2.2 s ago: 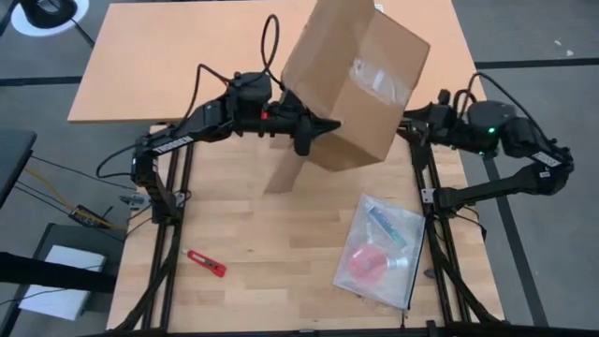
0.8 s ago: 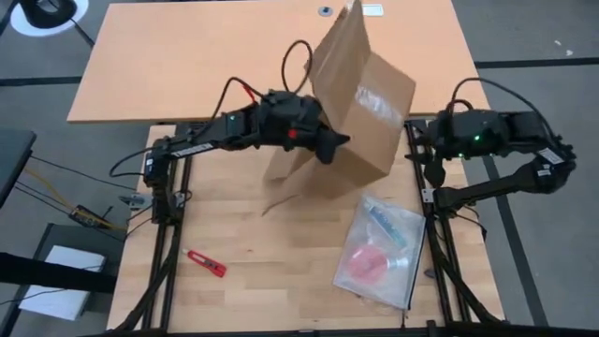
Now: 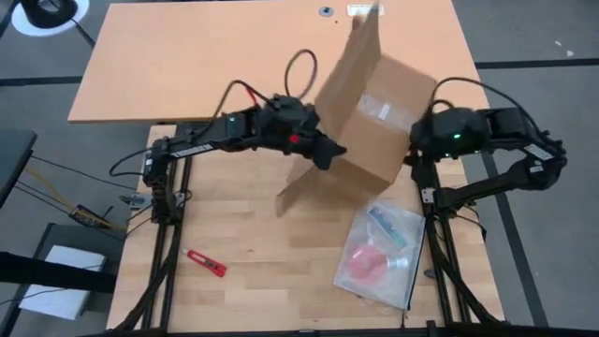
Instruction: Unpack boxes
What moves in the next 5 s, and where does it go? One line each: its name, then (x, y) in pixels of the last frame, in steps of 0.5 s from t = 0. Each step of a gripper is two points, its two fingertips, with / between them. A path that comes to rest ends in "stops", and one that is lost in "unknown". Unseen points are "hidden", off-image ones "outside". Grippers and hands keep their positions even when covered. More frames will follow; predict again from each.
brown cardboard box: (363, 124) (346, 153) (331, 152) (318, 154) (314, 157) (312, 157) (304, 152) (299, 145) (304, 169) stops
robot's left gripper: (349, 157)/(349, 158) (343, 160)/(348, 163) (306, 144)/(312, 151) (281, 110)/(286, 118) (299, 108)/(303, 116) (310, 140)/(314, 149) (292, 141)/(296, 149) (273, 117)/(277, 125) (261, 129)/(264, 136) (246, 175)/(251, 182) (220, 248)/(229, 250)
robot's right gripper: (392, 161)/(395, 150) (390, 171)/(392, 160) (381, 168)/(384, 158) (372, 164)/(375, 154) (377, 181)/(378, 171) (377, 178)/(382, 169) (350, 166)/(354, 157) (352, 162)/(357, 154) (360, 179)/(364, 171) stops

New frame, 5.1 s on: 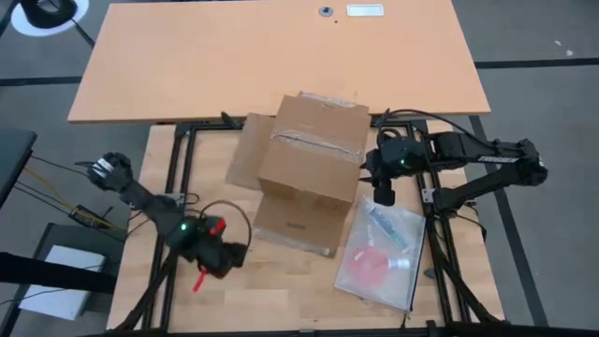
red utility knife: hidden hidden hidden hidden hidden (220, 244) (220, 241) (225, 241) (237, 247) (240, 248) (242, 249)
robot's left gripper: (218, 254)/(227, 256) (199, 267)/(212, 268) (202, 264)/(212, 270) (216, 244)/(220, 255) (216, 242)/(227, 247) (213, 245)/(224, 245) (215, 242)/(226, 243) (221, 242)/(227, 244) (232, 236)/(233, 236) (231, 244)/(243, 248) (235, 243)/(247, 249)
robot's right gripper: (359, 179)/(360, 168) (355, 177)/(359, 162) (356, 193)/(359, 178) (356, 200)/(360, 185) (357, 200)/(360, 186) (357, 199)/(359, 184) (357, 199)/(360, 184) (356, 194)/(357, 178) (349, 174)/(351, 158) (351, 176)/(352, 161) (353, 177)/(356, 162)

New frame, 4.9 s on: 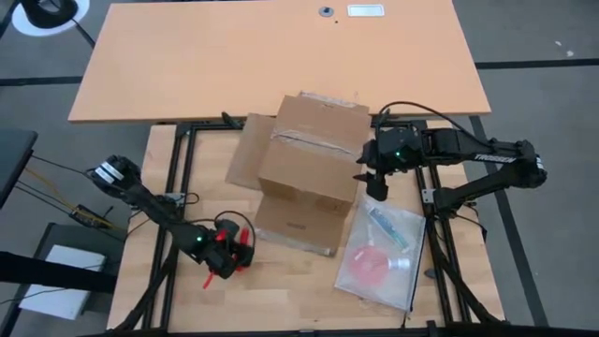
red utility knife: (242, 249) (241, 246) (236, 252) (241, 271) hidden hidden (228, 261) (225, 257) (226, 256) (231, 261) (236, 269)
robot's left gripper: (234, 243)/(247, 249) (238, 234)/(245, 241) (238, 244)/(243, 250) (246, 265)/(248, 268) (250, 267)/(256, 279) (235, 260)/(240, 276) (222, 251)/(227, 266) (222, 249)/(225, 263) (228, 247)/(231, 257) (236, 253)/(238, 260) (246, 254)/(248, 260)

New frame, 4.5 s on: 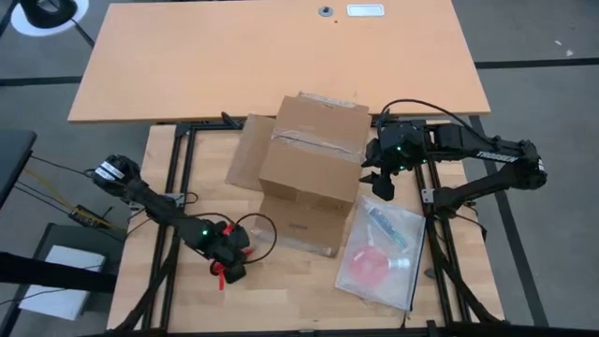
red utility knife: (231, 261) (236, 269) (241, 276) (245, 284) (245, 282) (246, 282) (251, 284) (261, 281) (282, 254) (312, 206) (343, 169)
robot's left gripper: (236, 253)/(238, 260) (246, 254)/(248, 260) (248, 271)/(254, 284) (244, 270)/(250, 283) (242, 269)/(249, 278) (244, 268)/(251, 276) (249, 268)/(254, 274) (260, 276)/(265, 283) (283, 251)/(286, 260) (321, 187)/(325, 196) (350, 161)/(349, 171)
robot's right gripper: (360, 181)/(362, 167) (361, 180)/(363, 166) (366, 184)/(367, 170) (366, 182)/(367, 169) (366, 181)/(367, 167) (368, 182)/(368, 168) (368, 179)/(368, 165) (368, 179)/(368, 165) (368, 168)/(367, 153) (366, 177)/(361, 161) (347, 168)/(339, 153)

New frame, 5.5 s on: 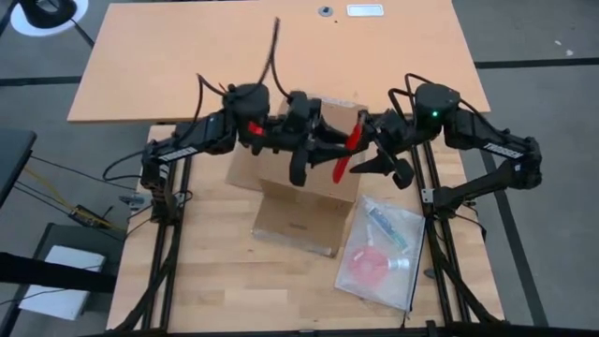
red utility knife: (349, 150) (354, 153) (356, 153) (358, 139) (344, 137) (339, 139) (314, 91) (322, 64) (330, 65) (340, 69) (341, 70)
robot's left gripper: (354, 143)/(352, 154) (359, 143)/(357, 153) (360, 143)/(357, 153) (339, 124)/(340, 134) (340, 123)/(344, 133) (348, 125)/(351, 132) (321, 81)/(323, 83) (316, 39)/(317, 41) (323, 42)/(324, 44) (334, 48)/(335, 49) (340, 53)/(341, 55)
robot's right gripper: (350, 170)/(341, 156) (346, 175)/(331, 158) (348, 174)/(341, 167) (343, 153)/(341, 149) (333, 151)/(333, 148) (332, 155)/(331, 151) (354, 130)/(354, 108) (340, 91)/(352, 63) (330, 87)/(346, 61) stops

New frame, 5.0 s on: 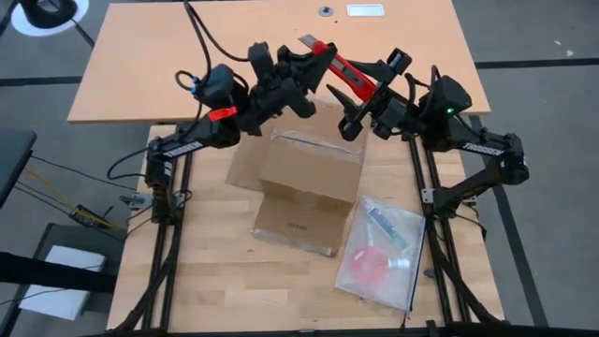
red utility knife: (341, 70) (342, 74) (342, 77) (343, 78) (344, 79) (348, 83) (349, 86) (349, 86) (350, 83) (350, 87) (350, 95)
robot's left gripper: (340, 53)/(341, 55) (345, 62)/(345, 64) (348, 66)/(349, 69) (348, 68)/(349, 70) (348, 67)/(349, 69) (349, 68)/(351, 70) (350, 71)/(352, 73) (351, 72)/(352, 74) (350, 68)/(352, 73) (341, 70)/(347, 82) (306, 87)/(311, 99)
robot's right gripper: (326, 86)/(341, 62) (327, 85)/(342, 62) (324, 89)/(338, 66) (330, 87)/(343, 65) (330, 88)/(344, 67) (337, 86)/(352, 65) (337, 95)/(350, 77) (341, 91)/(351, 78) (342, 83)/(352, 70) (343, 78)/(353, 66) (345, 76)/(355, 65)

